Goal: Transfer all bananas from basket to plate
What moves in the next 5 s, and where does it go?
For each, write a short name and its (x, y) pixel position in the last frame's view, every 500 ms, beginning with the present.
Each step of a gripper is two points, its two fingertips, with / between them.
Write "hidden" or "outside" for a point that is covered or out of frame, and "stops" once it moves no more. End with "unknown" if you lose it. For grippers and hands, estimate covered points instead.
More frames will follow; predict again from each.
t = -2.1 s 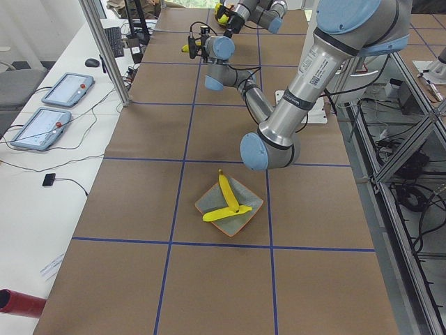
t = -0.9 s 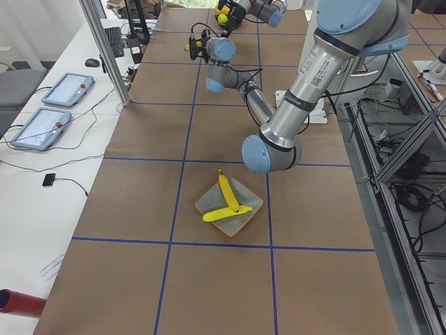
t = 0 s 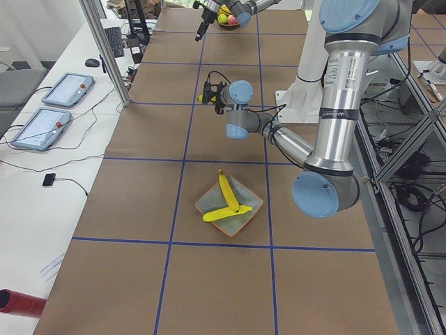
yellow banana: (215, 101) (227, 138) (232, 157) (236, 173) (239, 189) (240, 194) stops
robot's left gripper: (214, 103)/(215, 96) (222, 143)/(224, 136) (224, 171)/(228, 165) (223, 189)/(228, 183) (220, 190)/(231, 178) (218, 180)/(230, 167) (213, 163)/(226, 150) (211, 158)/(224, 146) stops
robot's right gripper: (196, 42)/(199, 41) (198, 33)/(200, 30) (197, 29)/(198, 24) (197, 28)/(198, 23) (197, 28)/(198, 23) (196, 25)/(197, 21) (200, 19)/(200, 14) (210, 11)/(209, 6) (221, 12)/(220, 6) (222, 12)/(221, 9) (221, 13)/(221, 10)

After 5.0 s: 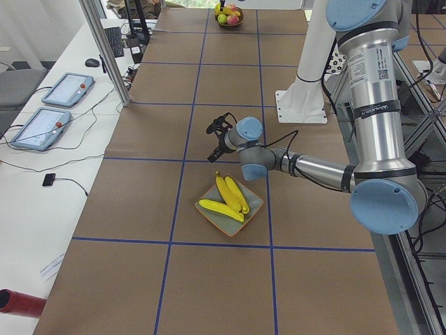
curved yellow banana: (226, 10) (227, 7) (227, 3) hidden hidden (197, 15) (197, 19) (197, 27) (202, 36) (207, 43) (208, 47)
robot's left gripper: (210, 158)/(223, 145) (210, 158)/(223, 146) (210, 159)/(223, 146) (210, 158)/(223, 145) (205, 139)/(215, 124) (203, 99)/(210, 82) (210, 70)/(215, 52) (214, 64)/(220, 45) (215, 65)/(220, 47) (216, 66)/(222, 47) (219, 67)/(225, 49)
robot's right gripper: (221, 13)/(221, 10) (219, 11)/(219, 8) (219, 1)/outside outside outside (194, 3)/(195, 2) (185, 15)/(188, 15) (189, 26)/(191, 26) (198, 34)/(200, 35) (203, 45)/(205, 45) (205, 47)/(207, 47)

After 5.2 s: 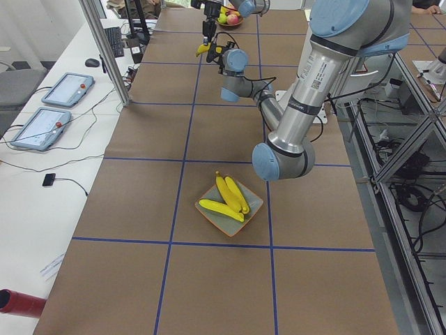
curved yellow banana: (209, 49) (210, 54) (212, 59) (212, 77) (211, 100) (216, 122) (223, 142) (221, 161) (219, 180) (216, 186) (212, 189)
robot's left gripper: (220, 67)/(226, 50) (226, 64)/(231, 51) (229, 64)/(231, 57) (227, 82)/(230, 75) (225, 110)/(229, 105) (232, 136)/(238, 132) (235, 165)/(243, 163) (234, 192)/(242, 191) (228, 205)/(237, 204) (220, 209)/(229, 208) (215, 208)/(230, 206)
robot's right gripper: (205, 46)/(208, 47) (205, 47)/(208, 47) (201, 40)/(206, 42) (192, 32)/(198, 32) (189, 24)/(194, 21) (189, 22)/(193, 17) (191, 17)/(194, 12) (195, 12)/(196, 6) stops

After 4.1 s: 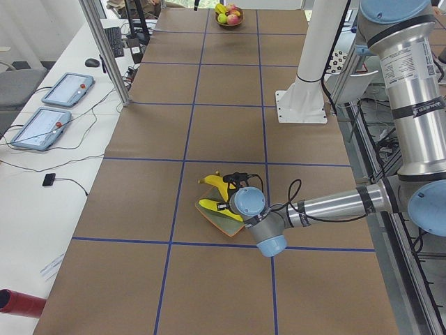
curved yellow banana: (218, 184) (215, 187) (211, 190) (215, 193) (220, 197) stops
robot's left gripper: (226, 207)/(234, 206) (220, 209)/(228, 208) (213, 209)/(232, 206) (208, 199)/(229, 193) (185, 185)/(203, 171) (168, 190)/(184, 173) (158, 221)/(173, 201) (175, 257)/(185, 234) (192, 261)/(199, 236) (191, 243)/(200, 219) (194, 240)/(204, 217)
robot's right gripper: (195, 12)/(196, 6) (195, 12)/(196, 5) (195, 12)/(196, 5) (195, 12)/(197, 5) (196, 11)/(198, 5) (201, 9)/(203, 3) (209, 7)/(210, 1) (214, 7)/(215, 1) (217, 9)/(217, 2) (222, 8)/(223, 2) (224, 8)/(224, 2)

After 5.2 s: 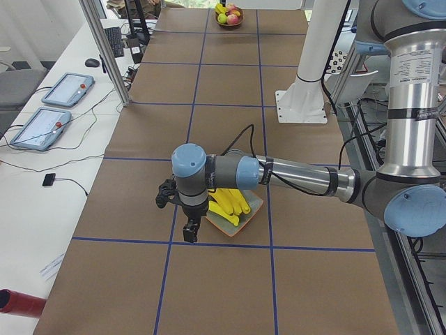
robot's left gripper: (194, 241)/(204, 218) (199, 245)/(208, 221) (201, 246)/(210, 222) stops

